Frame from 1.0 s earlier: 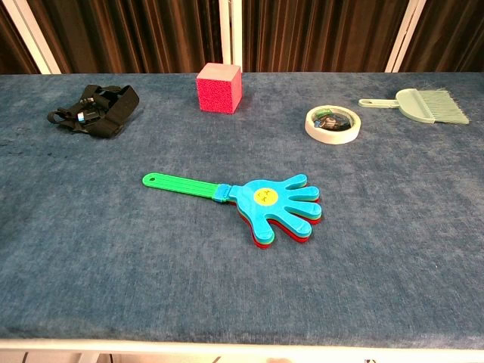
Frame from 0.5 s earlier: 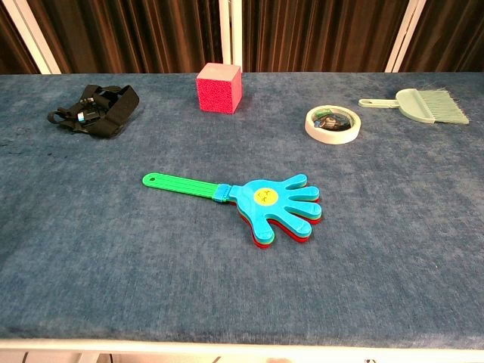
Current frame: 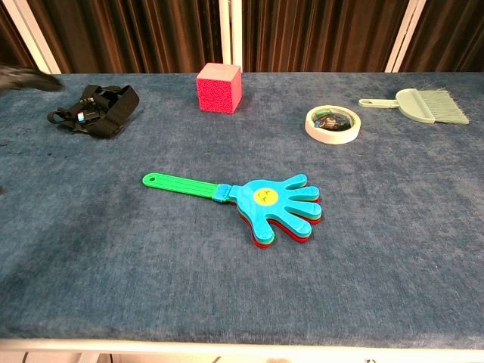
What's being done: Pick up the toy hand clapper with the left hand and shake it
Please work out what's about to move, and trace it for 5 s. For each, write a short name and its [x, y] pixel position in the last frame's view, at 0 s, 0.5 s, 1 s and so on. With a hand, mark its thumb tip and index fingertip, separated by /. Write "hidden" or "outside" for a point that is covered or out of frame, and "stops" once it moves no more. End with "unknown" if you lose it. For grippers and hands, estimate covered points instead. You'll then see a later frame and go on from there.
toy hand clapper: [247, 200] [247, 200] [247, 200] [247, 200] [245, 200] [236, 197] [220, 175] [213, 149] [223, 171] [240, 164] [205, 113]
left robot hand: [2, 190]/[61, 87] [135, 190]/[187, 121] [183, 217]/[221, 164] [203, 210]/[227, 177] [203, 204]/[222, 182] [197, 196]/[206, 180] [178, 177]/[187, 160] [159, 192]/[169, 180] [169, 193]/[173, 184] [193, 189]/[184, 177] [177, 138]/[161, 127]

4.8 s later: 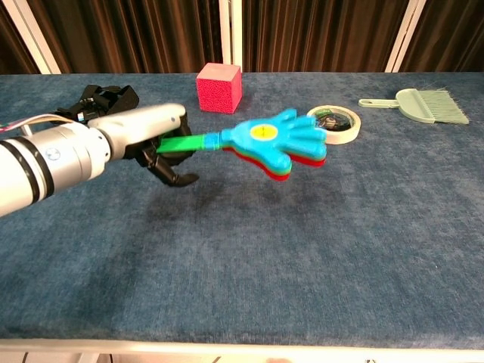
toy hand clapper: [244, 141] [147, 71] [72, 15] [122, 17] [118, 12] [142, 68] [157, 99] [73, 40] [86, 7] [142, 97] [177, 134]
left robot hand: [198, 177]/[175, 162] [145, 79]/[139, 75] [113, 4]/[115, 15] [118, 53]/[123, 45] [123, 55]/[120, 40] [113, 110]/[116, 96] [107, 134]/[113, 121] [88, 45]/[94, 42] [101, 44]/[97, 37] [106, 119]/[105, 106] [130, 143]/[124, 130]

